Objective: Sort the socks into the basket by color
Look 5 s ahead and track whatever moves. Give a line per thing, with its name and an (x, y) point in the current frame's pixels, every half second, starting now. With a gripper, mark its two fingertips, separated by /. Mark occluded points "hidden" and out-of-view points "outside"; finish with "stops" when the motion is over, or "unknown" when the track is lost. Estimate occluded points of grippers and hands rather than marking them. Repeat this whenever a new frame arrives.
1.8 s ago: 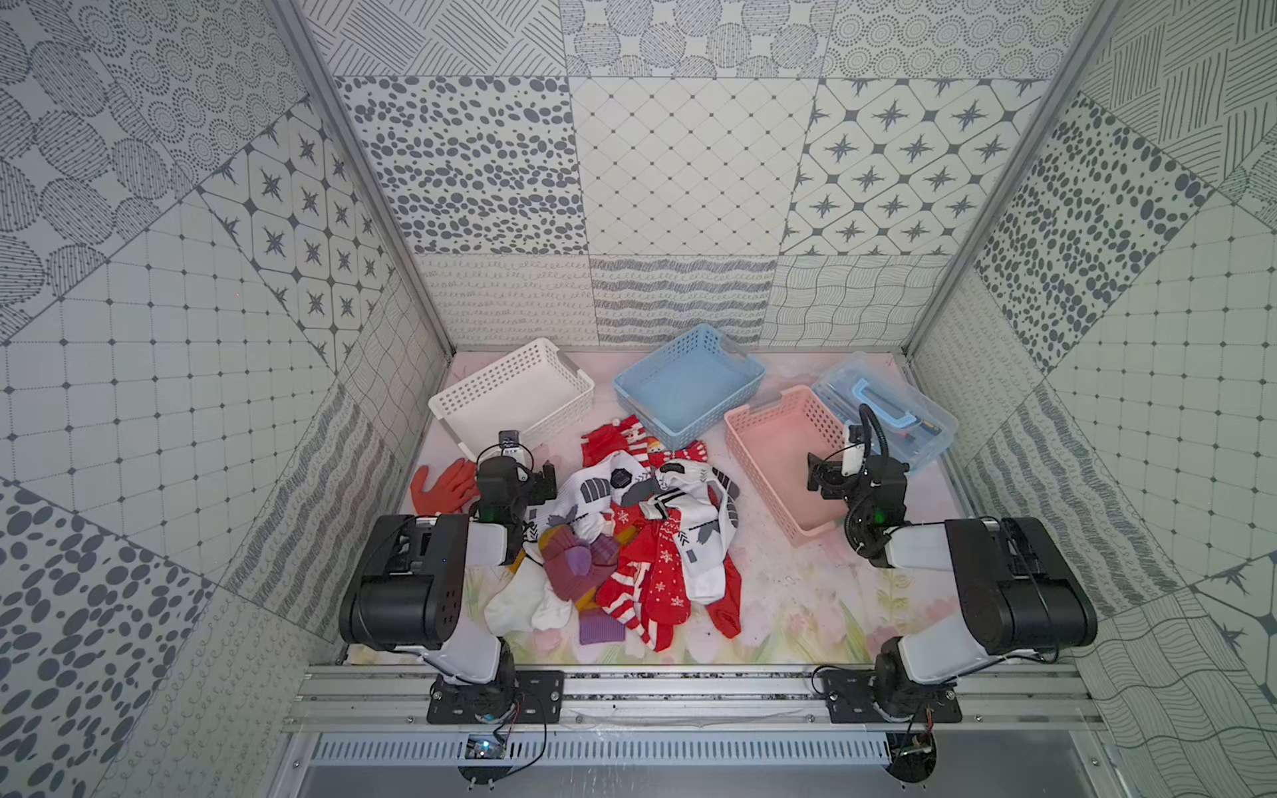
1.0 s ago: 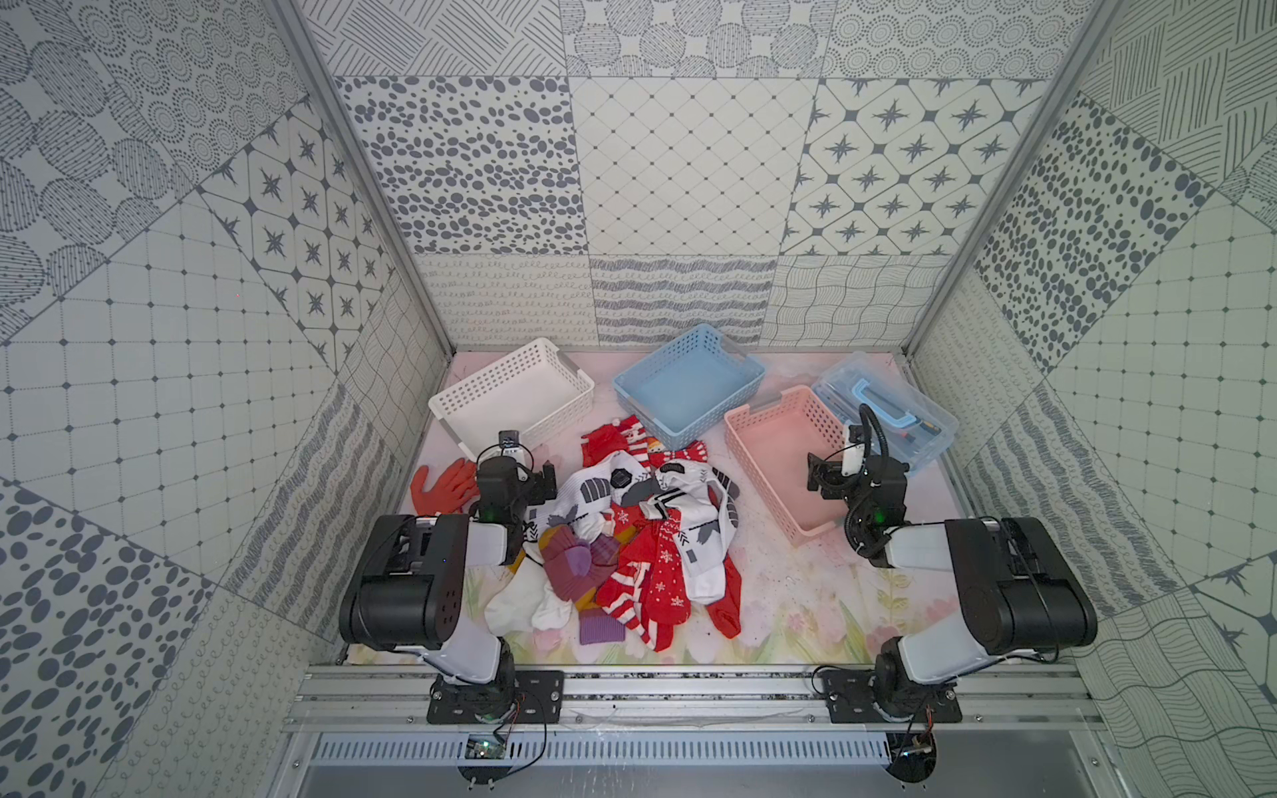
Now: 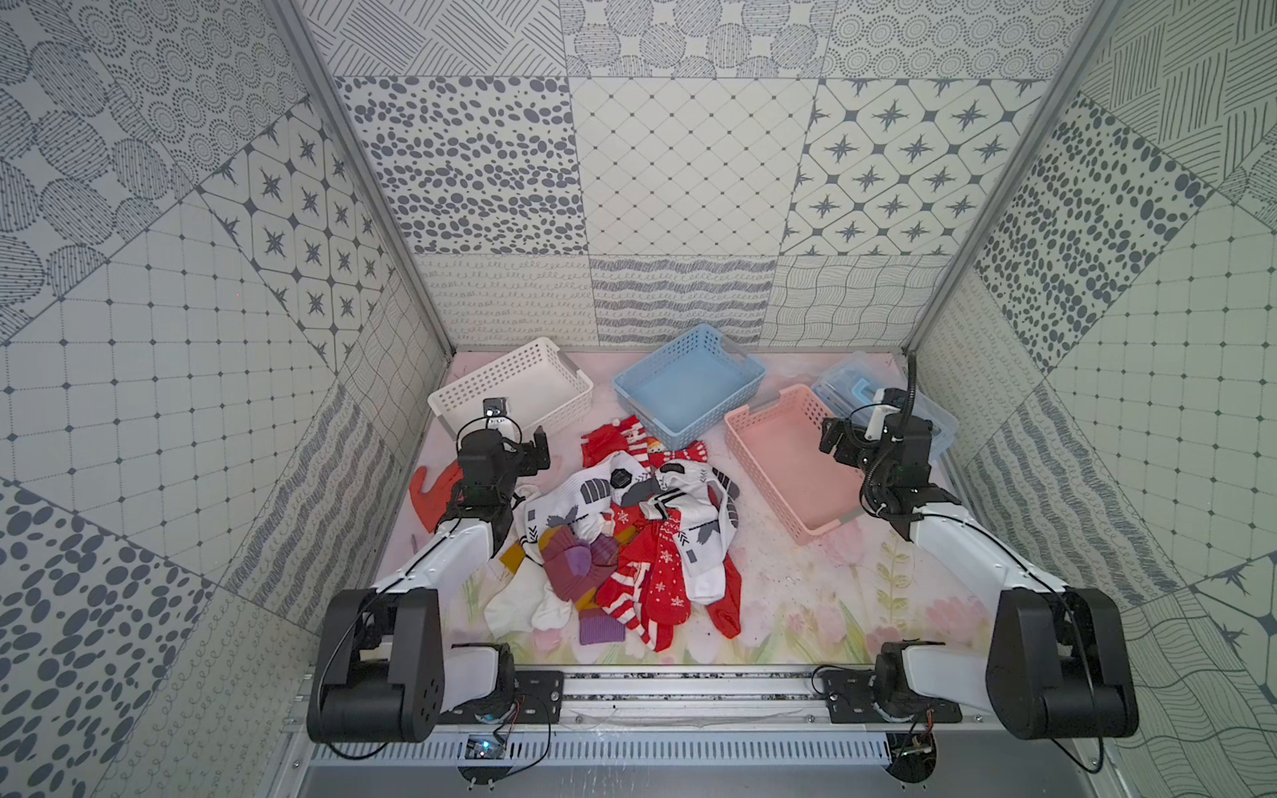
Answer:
red snowflake sock: (666, 581) (666, 581) (666, 581) (666, 581) (666, 581) (673, 581) (685, 558) (698, 529) (717, 504) (757, 490) (791, 481)
robot's left gripper: (491, 433)/(540, 430) (507, 415)/(555, 412) (571, 464)/(614, 464) (562, 492)/(607, 486) (552, 507)/(597, 497) (552, 506)/(597, 495) (559, 504)/(603, 494) (567, 502)/(610, 493) (585, 499)/(627, 493) (612, 511)/(655, 511) (632, 523)/(667, 526)
robot's right gripper: (826, 421)/(870, 434) (756, 430)/(797, 439) (681, 504)/(715, 496) (644, 568)/(676, 552) (658, 574)/(675, 566) (672, 567)/(674, 566) (670, 560)/(674, 558) (670, 555)/(671, 554) (713, 465)/(715, 465) (773, 435)/(775, 435) (785, 459)/(795, 462)

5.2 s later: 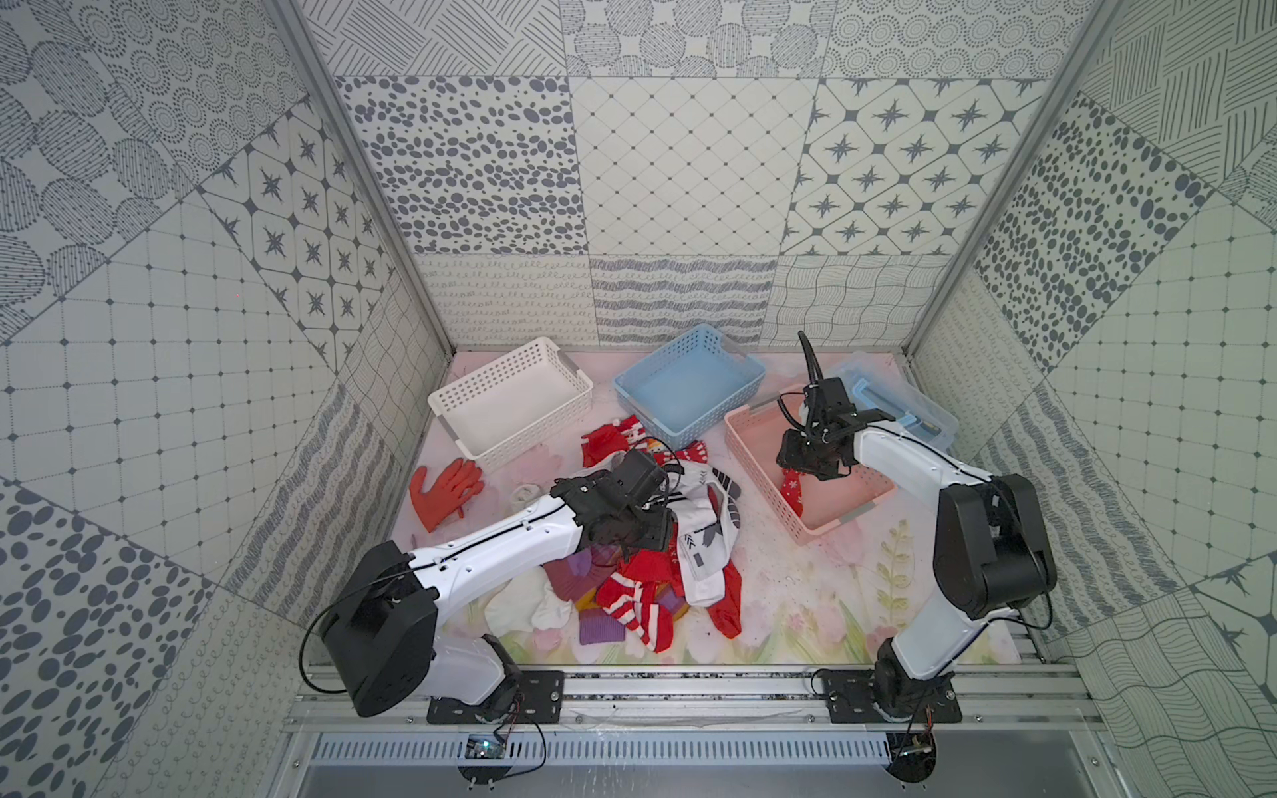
red snowflake sock: (648, 553) (648, 553) (648, 553) (650, 546) (663, 524) (674, 503) (684, 484) (702, 469) (739, 469) (775, 469) (796, 468)
robot's left gripper: (639, 529)/(670, 533) (637, 537)/(673, 543) (646, 547)/(661, 550) (651, 530)/(651, 530) (658, 502)/(659, 503) (671, 470)/(672, 470) (685, 458)/(686, 457) (669, 454)/(696, 451) (648, 470)/(679, 467) (633, 510)/(666, 508) (622, 541)/(657, 539)
robot's right gripper: (778, 460)/(800, 466) (762, 453)/(805, 464) (757, 450)/(801, 460) (734, 447)/(777, 454) (700, 461)/(732, 462) (678, 486)/(702, 482) (672, 477)/(676, 475) (697, 466)/(698, 466) (779, 434)/(780, 435) (781, 456)/(786, 458) (772, 453)/(800, 468)

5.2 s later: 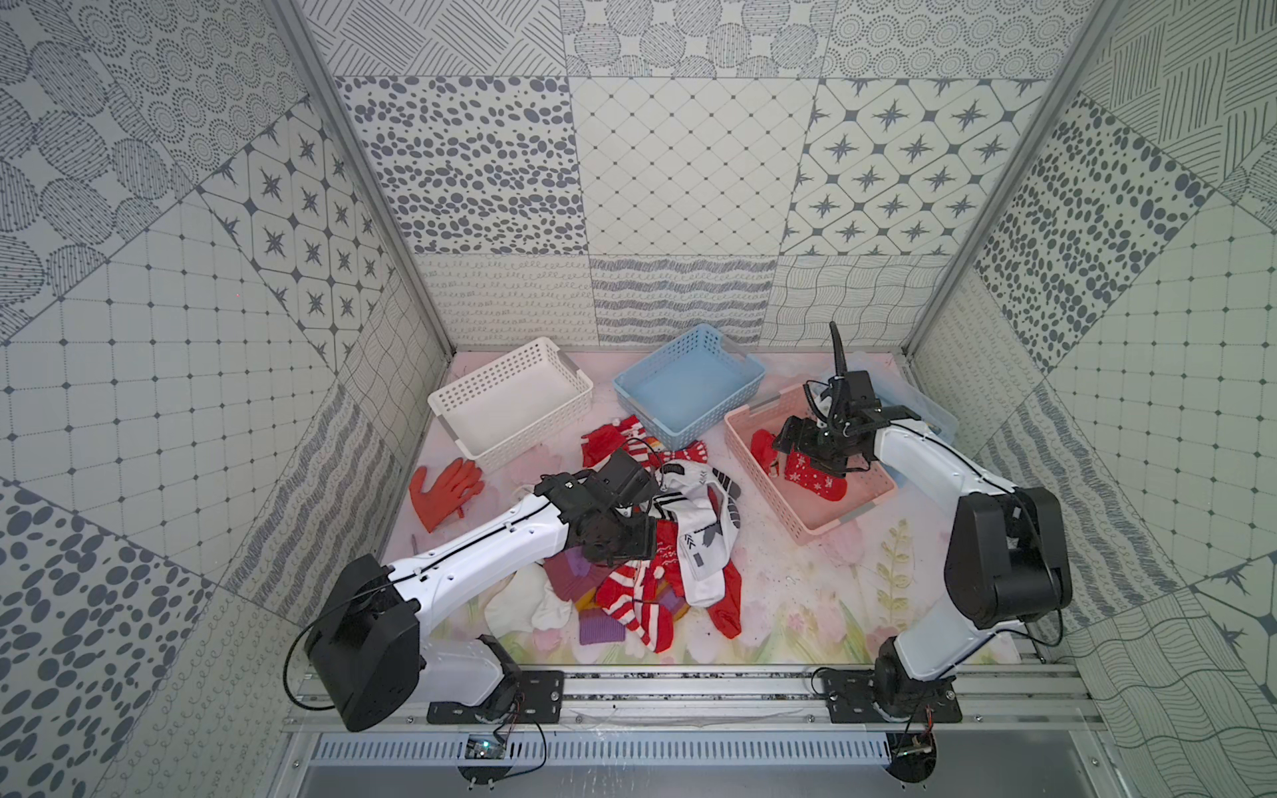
red and white striped sock: (632, 604) (632, 604) (634, 604) (637, 595) (649, 565) (666, 525) (677, 512) (684, 505) (756, 448) (776, 436) (779, 438)
robot's left gripper: (619, 550)/(654, 548) (617, 569)/(653, 569) (626, 574)/(641, 575) (629, 561)/(630, 561) (644, 515)/(645, 515) (656, 480)/(657, 480) (674, 464)/(675, 464) (665, 462)/(687, 459) (636, 466)/(671, 461) (628, 505)/(662, 502) (625, 530)/(658, 527)
robot's right gripper: (773, 445)/(809, 463) (762, 432)/(804, 447) (754, 438)/(796, 450) (747, 443)/(786, 453) (717, 464)/(750, 469) (677, 501)/(704, 493) (658, 510)/(673, 502) (678, 490)/(678, 490) (756, 438)/(757, 438) (774, 426)/(775, 426) (760, 424)/(786, 435)

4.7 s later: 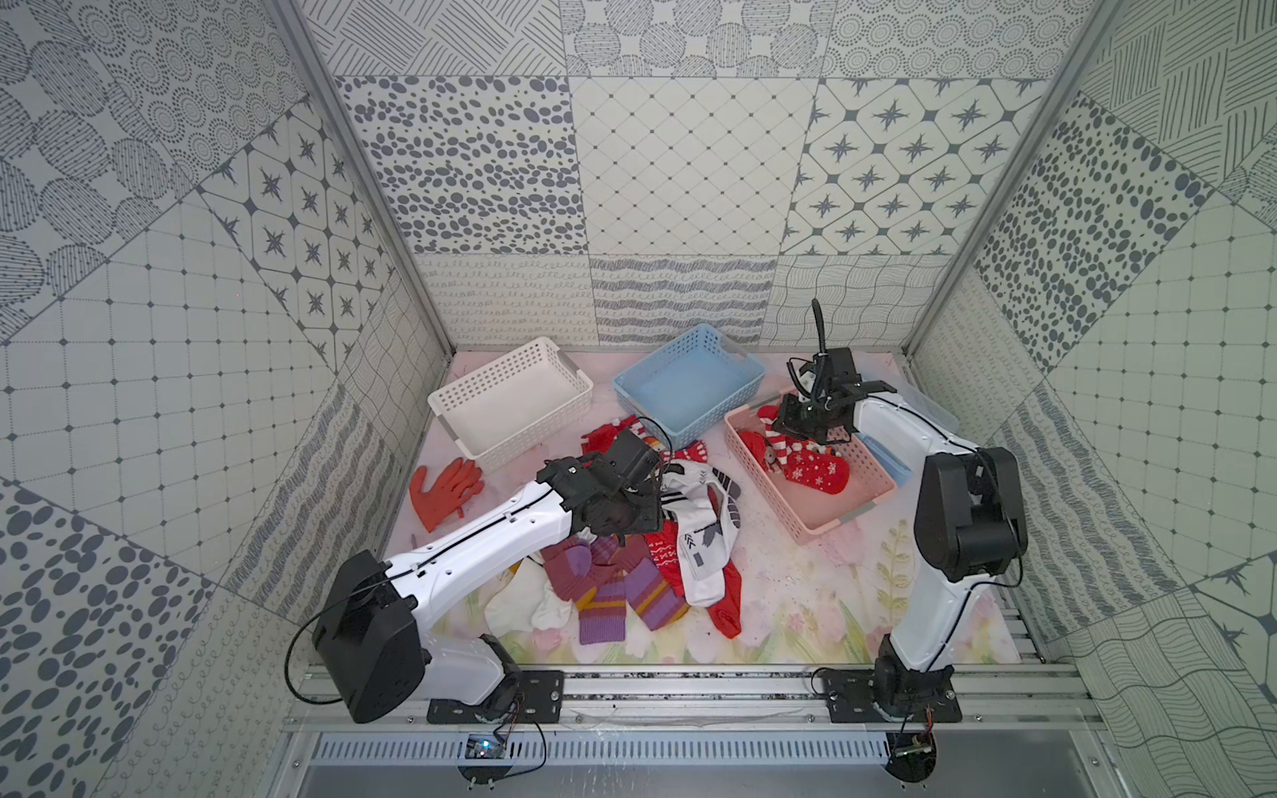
red sock: hidden hidden hidden hidden (647, 522) (656, 511) (663, 490) (673, 464) (680, 446) (718, 434) (798, 423)
robot's left gripper: (625, 519)/(659, 516) (627, 538)/(657, 536) (638, 536)/(667, 534) (662, 526)/(670, 526) (666, 510)/(667, 510) (664, 480)/(666, 480) (663, 452)/(664, 452) (676, 433)/(677, 433) (682, 432)/(684, 431) (661, 437)/(690, 431) (645, 460)/(677, 454)
robot's right gripper: (772, 427)/(774, 428) (757, 418)/(792, 432) (752, 413)/(792, 424) (747, 421)/(787, 430) (737, 425)/(776, 433) (724, 435)/(758, 441) (709, 450)/(736, 450) (673, 471)/(705, 454) (681, 447)/(682, 447) (728, 434)/(730, 433) (802, 424)/(804, 424)

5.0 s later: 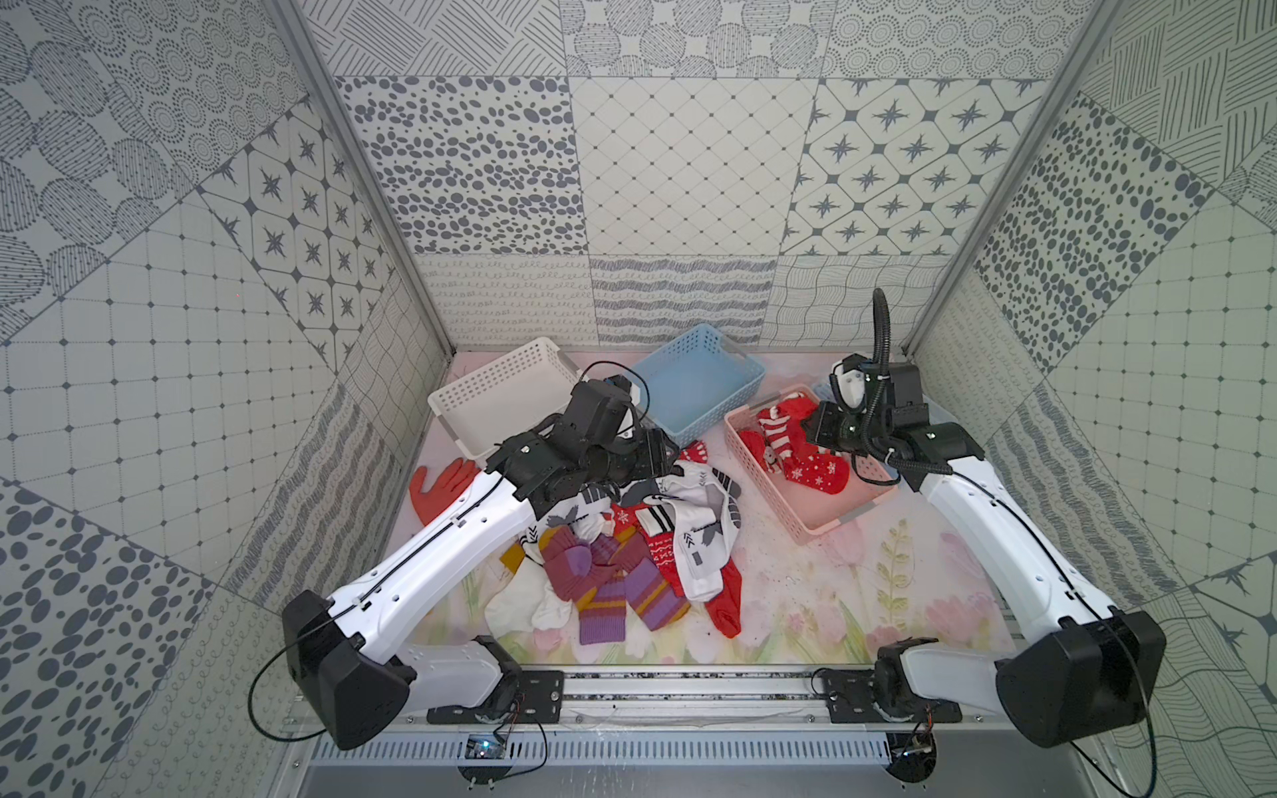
red sock: (798, 419) (802, 473) stops
red sock with white pattern: (666, 559) (666, 559) (666, 559) (666, 559) (666, 559) (670, 557) (670, 557) (669, 549) (657, 527) stops
robot's left gripper: (646, 457)/(678, 451) (636, 505)/(667, 501) (632, 535)/(662, 532) (642, 544)/(665, 543) (646, 550)/(671, 550) (665, 545)/(671, 545) (671, 544)/(671, 544) (671, 528)/(672, 528) (652, 506)/(653, 506) (663, 504)/(664, 504) (647, 511)/(648, 511)
robot's right gripper: (800, 422)/(801, 423) (797, 455)/(799, 456) (781, 459)/(809, 473) (783, 440)/(825, 457) (778, 439)/(822, 454) (765, 442)/(809, 454) (756, 445)/(801, 456) (740, 448)/(784, 456) (720, 447)/(759, 453) (690, 465)/(719, 465) (673, 491)/(686, 493)

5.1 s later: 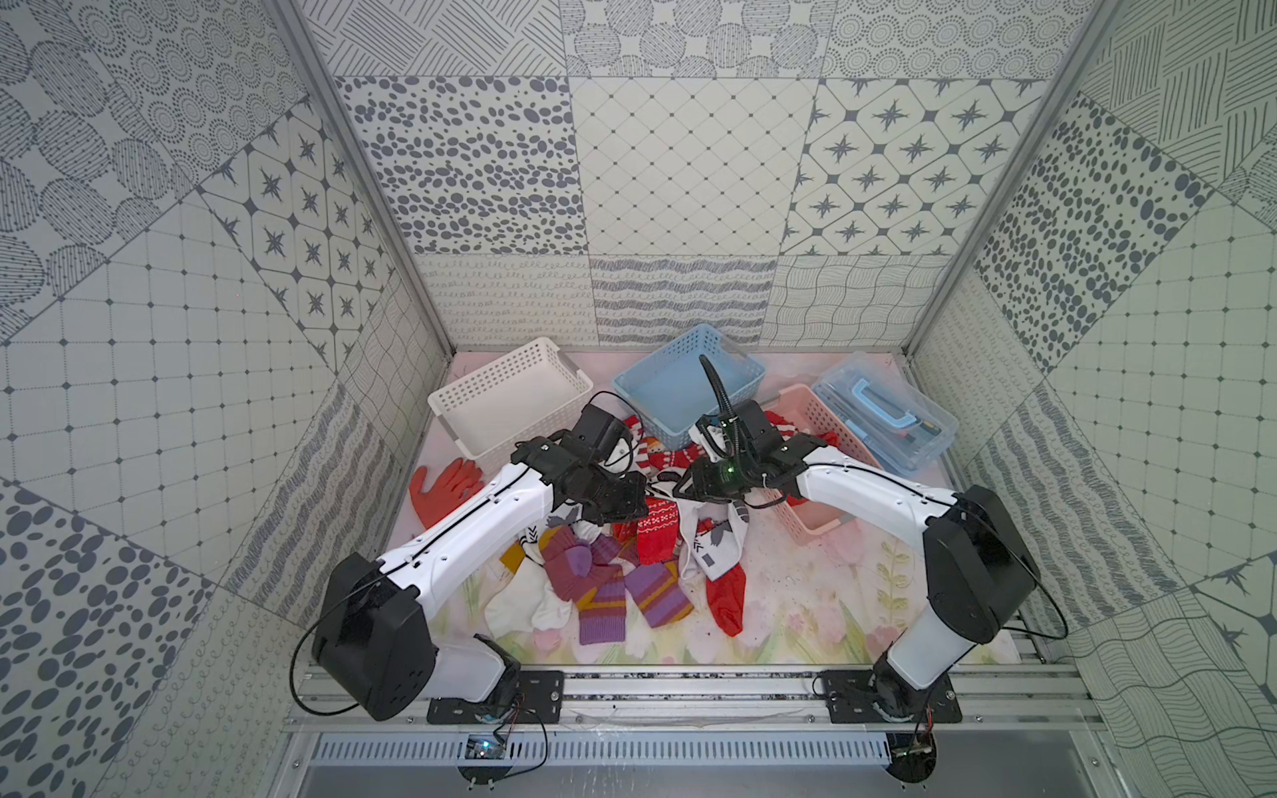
red sock with white pattern: (657, 529) (657, 519) (660, 513) (654, 507) (654, 506) (658, 501) (681, 471) (736, 430) (788, 439) (806, 481) (806, 483)
robot's left gripper: (646, 513)/(646, 513) (649, 500)/(649, 500) (651, 492)/(668, 482) (671, 475)/(672, 474) (673, 470)/(674, 470) (655, 477)/(676, 464) (633, 489)/(659, 476) (640, 502)/(666, 494) (653, 520)/(679, 516) (659, 533)/(688, 532) (654, 537)/(683, 538)
robot's right gripper: (673, 493)/(686, 495) (681, 501)/(694, 503) (678, 492)/(709, 491) (664, 506)/(699, 500) (676, 501)/(680, 500) (680, 492)/(681, 492) (695, 452)/(696, 452) (762, 402)/(763, 402) (798, 428)/(799, 429) (801, 477)/(802, 477) (783, 450)/(821, 465)

